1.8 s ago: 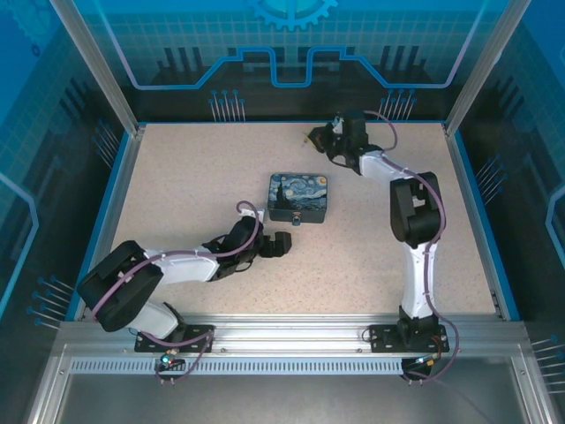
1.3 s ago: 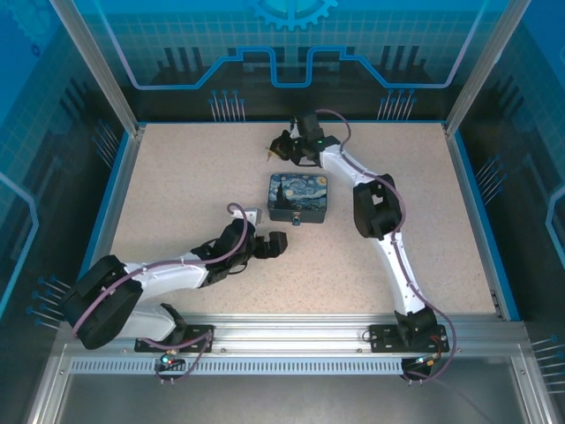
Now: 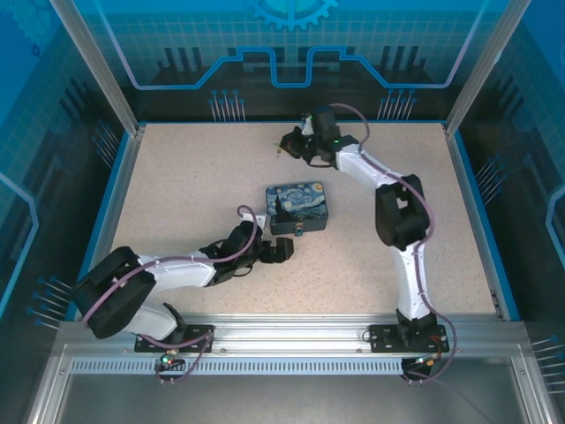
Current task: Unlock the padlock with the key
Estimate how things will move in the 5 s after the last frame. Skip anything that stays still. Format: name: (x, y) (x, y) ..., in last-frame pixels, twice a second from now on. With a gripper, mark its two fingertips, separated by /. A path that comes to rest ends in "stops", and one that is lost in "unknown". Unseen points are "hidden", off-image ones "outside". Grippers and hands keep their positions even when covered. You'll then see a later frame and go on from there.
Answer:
Starry Night tin box: (297, 208) (297, 207) (300, 204) (302, 200) (305, 197) stops
small blue padlock: (298, 231) (299, 230) (300, 226) hidden hidden (305, 216) (305, 216) (305, 215) (305, 215) (305, 215) hidden
small metal key: (278, 147) (304, 163) (302, 170) (300, 176) stops
robot's left gripper: (264, 242)/(290, 244) (275, 237)/(301, 240) (287, 232)/(312, 236) (292, 226)/(318, 236) (305, 223)/(329, 234) (306, 219)/(328, 222) (306, 219)/(325, 219) (305, 218)/(325, 218) (308, 217)/(323, 215) (310, 220)/(325, 218) (307, 218)/(318, 215)
robot's right gripper: (279, 147)/(279, 147) (305, 166)/(305, 166) (304, 171)/(304, 171) (302, 175)/(302, 175) (301, 179)/(301, 179) stops

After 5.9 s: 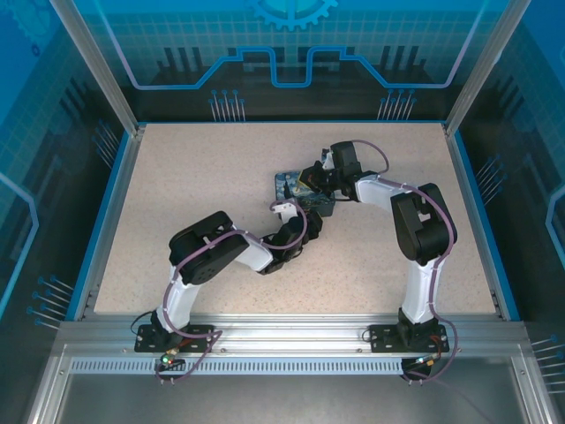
small metal key: (298, 180) (297, 180) (296, 181) (298, 174) (306, 183) (315, 207) (325, 231) (319, 236) (316, 232) stops
robot's left gripper: (307, 218)/(316, 216) (310, 217)/(312, 217) (305, 219)/(307, 218) (304, 227)/(305, 226) (303, 226)/(305, 225) (304, 228)/(305, 227) (305, 224)/(305, 222) stops
robot's right gripper: (299, 180)/(299, 180) (299, 180)/(299, 180) (297, 181)/(297, 181) (296, 179)/(296, 179) (315, 162)/(315, 162) (330, 230)/(330, 230) (330, 237)/(330, 237) (320, 237)/(320, 237) (319, 232)/(319, 232) stops

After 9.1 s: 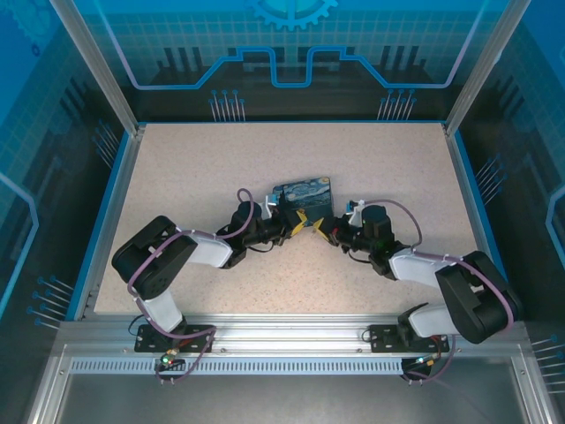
Starry Night tin box: (302, 203) (301, 202) (301, 202) (300, 201) (298, 201) (298, 200) (295, 198) (293, 196) (292, 195) stops
small metal key: (313, 226) (311, 225) (310, 225) (309, 224) (307, 223) (307, 220) (306, 217) (304, 213) (303, 211) stops
robot's left gripper: (304, 221)/(304, 220) (303, 220)/(304, 219) (303, 220)/(304, 219) (303, 219)/(303, 218) (301, 218)/(302, 216) (301, 215)/(302, 214) (298, 212)/(299, 210) stops
robot's right gripper: (316, 225)/(316, 225) (314, 225)/(314, 225) (313, 224)/(313, 224) (312, 224)/(312, 224) (310, 222)/(310, 222) (311, 220)/(311, 220) (307, 215)/(307, 215) (307, 212)/(307, 212) (307, 210)/(307, 210) (305, 210)/(305, 210) (302, 209)/(302, 209)

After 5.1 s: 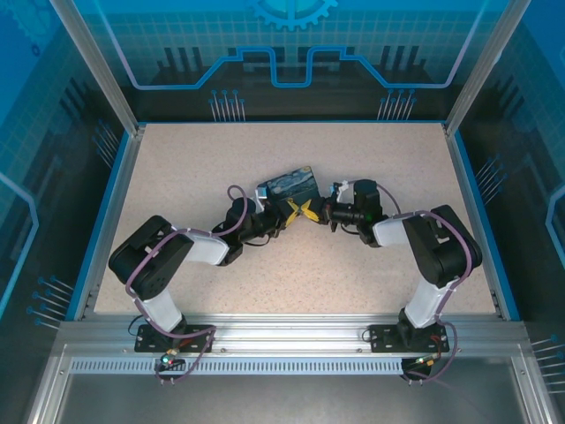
Starry Night tin box: (289, 193) (287, 193) (288, 194) (291, 197) (295, 201) (298, 202) (302, 202) stops
small blue padlock: (296, 209) (295, 209) (295, 213) (297, 217) (299, 221) (300, 223) (304, 219) stops
small metal key: (299, 208) (298, 208) (299, 213) (301, 219) (303, 224) (304, 226) (307, 223) stops
robot's left gripper: (297, 211)/(297, 210) (295, 211)/(296, 210) (295, 214)/(296, 212) (298, 218)/(298, 217) (299, 224)/(299, 223) (300, 224)/(301, 223) (304, 220)/(305, 219) stops
robot's right gripper: (302, 208)/(302, 208) (301, 208)/(301, 208) (301, 210)/(301, 210) (299, 208)/(304, 221) (310, 211)/(323, 221) (312, 228)/(325, 226) (312, 229)/(323, 224) (308, 218)/(319, 212) (311, 221)/(320, 216) (313, 228)/(322, 223) (310, 225)/(318, 220)

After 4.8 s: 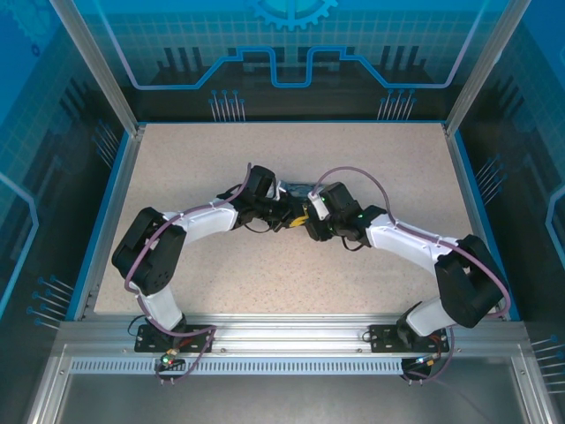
small blue padlock: (305, 216) (304, 215) (304, 215) (303, 218) (302, 225) (302, 230) (305, 233) (308, 232) (307, 228) stops
small metal key: (308, 220) (308, 219) (307, 219) (307, 222) (305, 229) (305, 235) (309, 237) (312, 236) (311, 234) stops
robot's left gripper: (305, 219)/(306, 218) (304, 218)/(305, 217) (304, 218)/(305, 216) (303, 220)/(304, 219) (299, 228)/(300, 227) (299, 231)/(301, 230) (298, 234)/(305, 231) (294, 238)/(308, 230) (287, 236)/(307, 226) (269, 219)/(291, 208) (258, 209)/(280, 197)
robot's right gripper: (311, 227)/(320, 222) (310, 224)/(315, 221) (310, 224)/(311, 224) (312, 224)/(327, 218) (310, 227)/(325, 227) (307, 226)/(322, 230) (307, 226)/(323, 230) (312, 222)/(328, 227) (311, 209)/(327, 215) (311, 204)/(326, 210) (312, 221)/(329, 222)

